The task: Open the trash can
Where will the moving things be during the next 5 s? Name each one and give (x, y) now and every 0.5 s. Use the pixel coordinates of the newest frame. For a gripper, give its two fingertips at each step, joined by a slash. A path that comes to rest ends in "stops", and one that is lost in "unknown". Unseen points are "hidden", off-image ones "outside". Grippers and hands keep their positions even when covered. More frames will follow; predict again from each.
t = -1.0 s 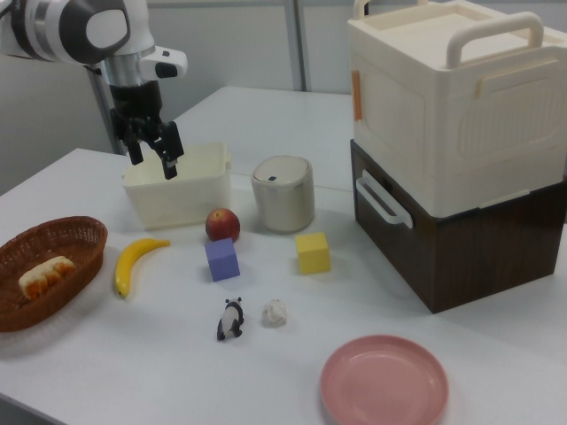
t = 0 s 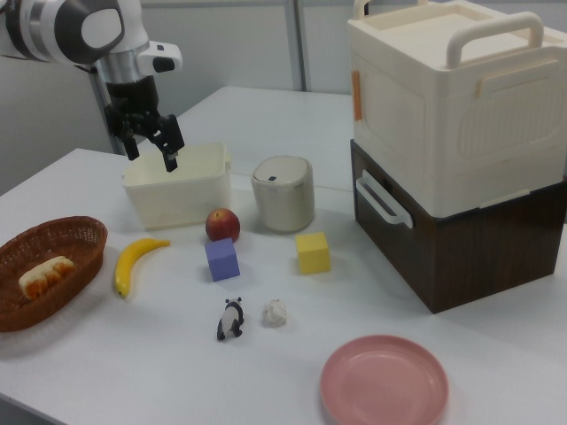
gripper: (174, 170)/(138, 161) (182, 168)/(145, 160) (185, 167)/(147, 159) (184, 168)/(146, 159) (184, 168)/(146, 159) (183, 164)/(163, 159) (184, 155)/(180, 154) (219, 147)/(216, 146) (255, 146)/(254, 145) (273, 156)/(271, 156) (274, 165)/(272, 164)

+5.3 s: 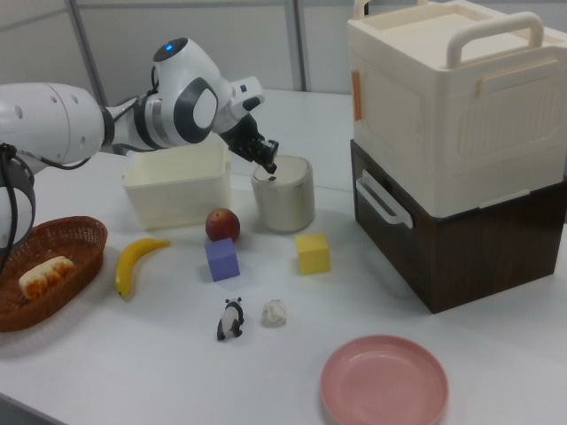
small beige trash can: (283, 193) (283, 193) (283, 193) (283, 193) (284, 193) (284, 193) (285, 189) (285, 185) stops
gripper: (276, 171)/(275, 171) (276, 175)/(275, 175) (278, 175)/(276, 175) (279, 176)/(278, 176) (280, 177)/(279, 177) (280, 177)/(280, 177) (281, 177)/(280, 177) (272, 145)/(272, 145) (237, 137)/(236, 137) (181, 158)/(163, 153) (185, 151)/(149, 141)

